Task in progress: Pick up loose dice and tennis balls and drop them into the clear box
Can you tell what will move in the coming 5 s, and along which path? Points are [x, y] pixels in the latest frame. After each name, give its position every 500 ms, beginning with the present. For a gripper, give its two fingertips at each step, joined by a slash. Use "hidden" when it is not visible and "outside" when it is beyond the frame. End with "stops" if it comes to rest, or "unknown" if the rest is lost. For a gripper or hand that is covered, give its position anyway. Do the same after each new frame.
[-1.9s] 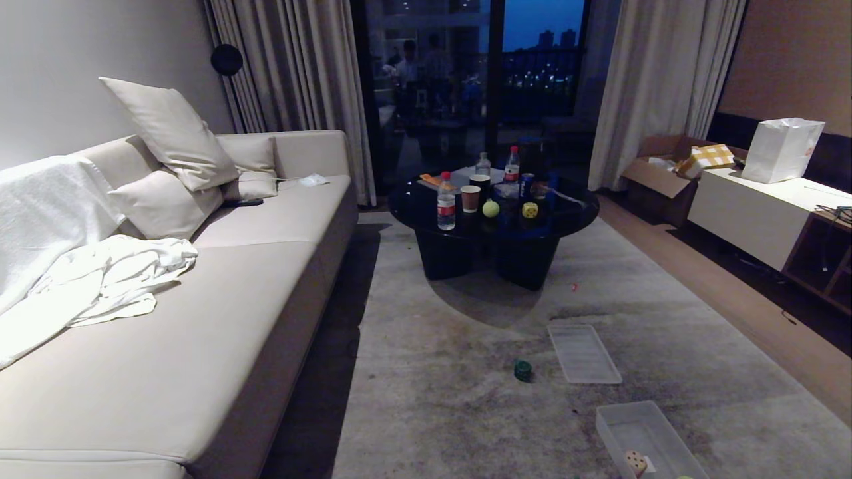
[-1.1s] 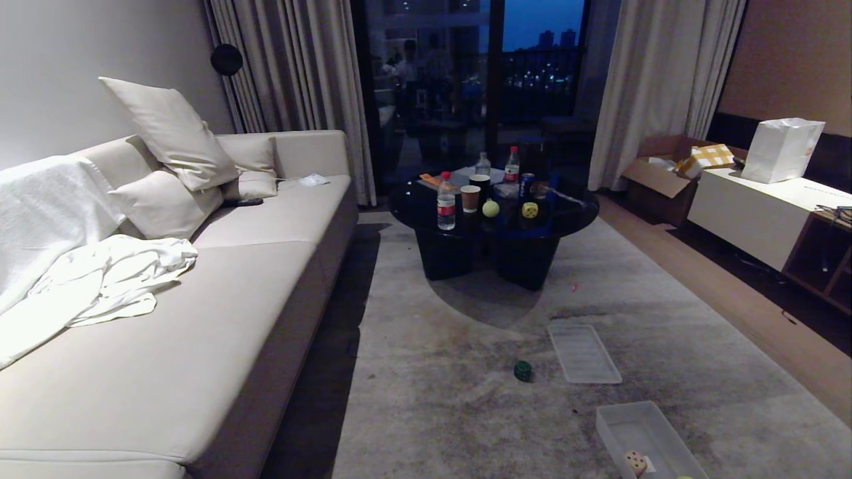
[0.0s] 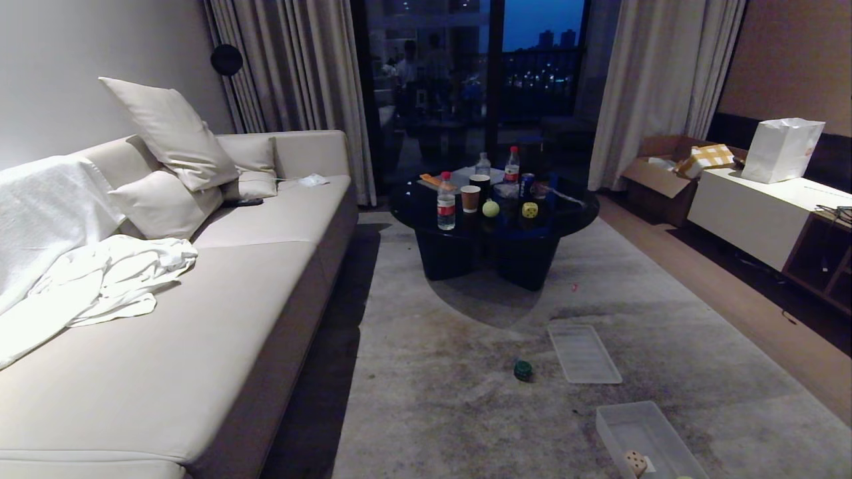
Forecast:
green die: [523, 371] [523, 371] [523, 371] [525, 377] [532, 396] [541, 420] [550, 445] [560, 469] [563, 469] [563, 455] [563, 441]

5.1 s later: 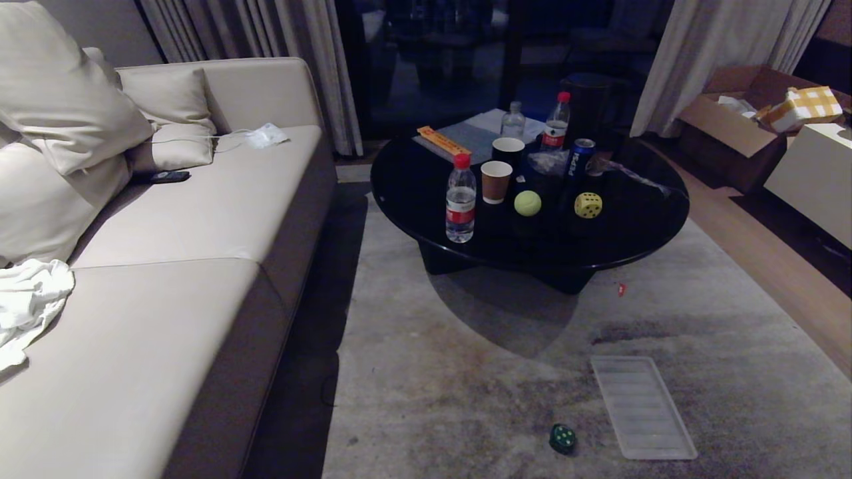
green die: [563, 438] [564, 419] [566, 402] [568, 386] [572, 370] [577, 355] [584, 342] [592, 329] [602, 318] [614, 308] [616, 306]

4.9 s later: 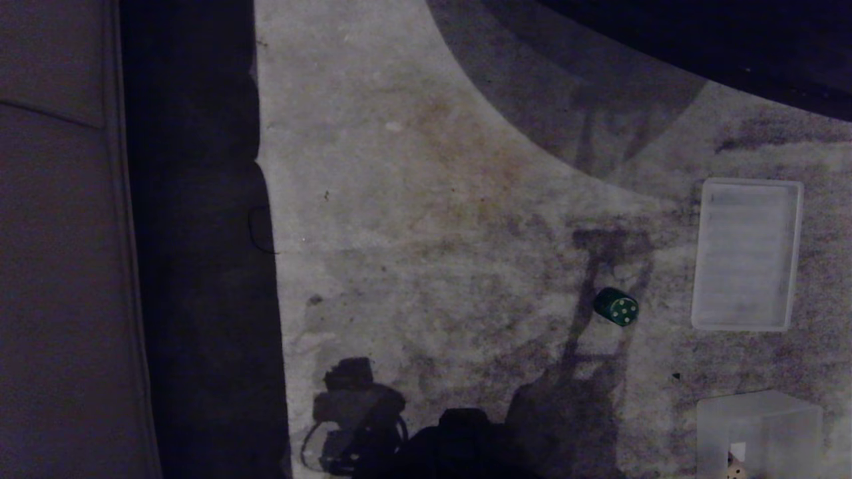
green die: [616, 306] [616, 306] [616, 306] [616, 306] [616, 306] [616, 306] [616, 306] [618, 305] [643, 315] [710, 366] [778, 430]
robot's right gripper: outside outside [730, 346]/[732, 346] [648, 344]/[665, 344] [615, 340]/[656, 341] [593, 326]/[640, 329] [584, 311]/[632, 315] [597, 314]/[624, 316] [619, 318]/[647, 319] [691, 378]/[729, 376] [772, 470]/[819, 464]

